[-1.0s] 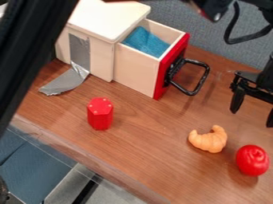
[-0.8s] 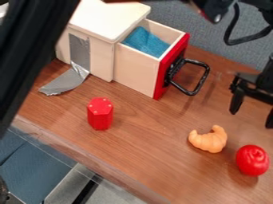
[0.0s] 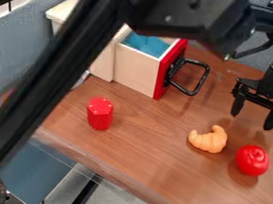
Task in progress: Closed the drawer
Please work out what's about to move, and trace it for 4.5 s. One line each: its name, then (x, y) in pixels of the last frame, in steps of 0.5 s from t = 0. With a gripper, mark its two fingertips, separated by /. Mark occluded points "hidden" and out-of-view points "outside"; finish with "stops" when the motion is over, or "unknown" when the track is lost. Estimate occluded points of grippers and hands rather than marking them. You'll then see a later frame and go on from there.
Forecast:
wooden drawer with red front: (149, 60) (149, 60) (148, 59) (136, 55) (120, 48) (111, 45) (109, 44) (106, 43) stops
black robot gripper: (233, 115)/(267, 129) (227, 105)/(258, 117) (211, 99)/(239, 107) (197, 97)/(226, 104) (178, 91)/(206, 97) (166, 84)/(194, 90) (163, 80)/(191, 86) (160, 76)/(187, 81) (165, 81)/(193, 88) (177, 93)/(206, 103)

